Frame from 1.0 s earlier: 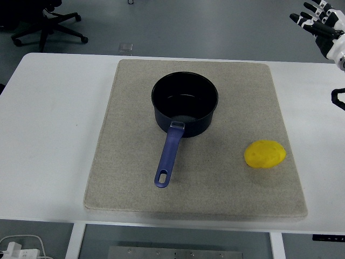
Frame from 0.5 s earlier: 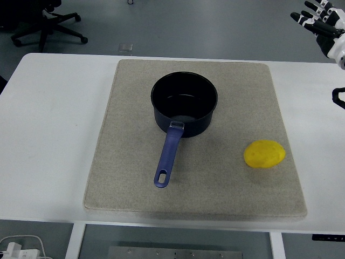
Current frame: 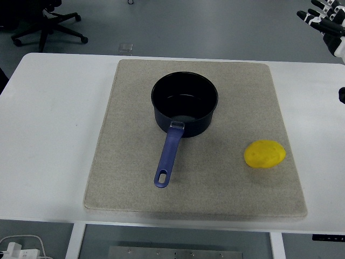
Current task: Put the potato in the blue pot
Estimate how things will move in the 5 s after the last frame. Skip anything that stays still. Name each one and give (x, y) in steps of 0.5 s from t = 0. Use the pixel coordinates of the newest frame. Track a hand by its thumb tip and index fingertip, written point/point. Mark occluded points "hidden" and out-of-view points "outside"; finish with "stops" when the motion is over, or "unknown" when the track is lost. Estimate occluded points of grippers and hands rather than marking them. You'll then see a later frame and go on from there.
yellow potato: (265, 154) (265, 154) (265, 154) (265, 154) (265, 154) (265, 154) (265, 154) (265, 154) (263, 151) (267, 142) (276, 105)
black and white robot hand: (298, 13)/(312, 1) (290, 30)/(304, 6) (291, 65)/(295, 27) (302, 116)/(290, 74) (297, 145)/(273, 106) (285, 165)/(258, 130) (277, 168)/(251, 135) (271, 169)/(248, 141) (268, 166)/(247, 141) (271, 157)/(251, 132) (278, 122)/(258, 95)

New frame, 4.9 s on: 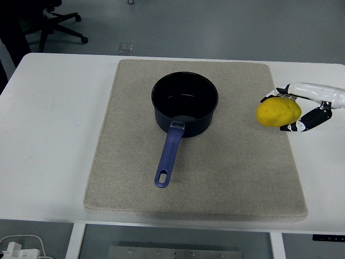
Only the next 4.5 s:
yellow potato: (278, 112) (267, 80) (223, 69) (183, 76) (179, 87) (178, 96) (180, 97) (183, 111) stops
black and white robot hand: (280, 128)/(261, 101) (269, 97)/(249, 70) (229, 85)/(206, 59) (193, 89)/(168, 66) (188, 99)/(165, 77) (186, 107)/(166, 83) (187, 105)/(167, 79) (188, 105)/(166, 73) (207, 76)/(192, 39) (253, 34)/(256, 5)

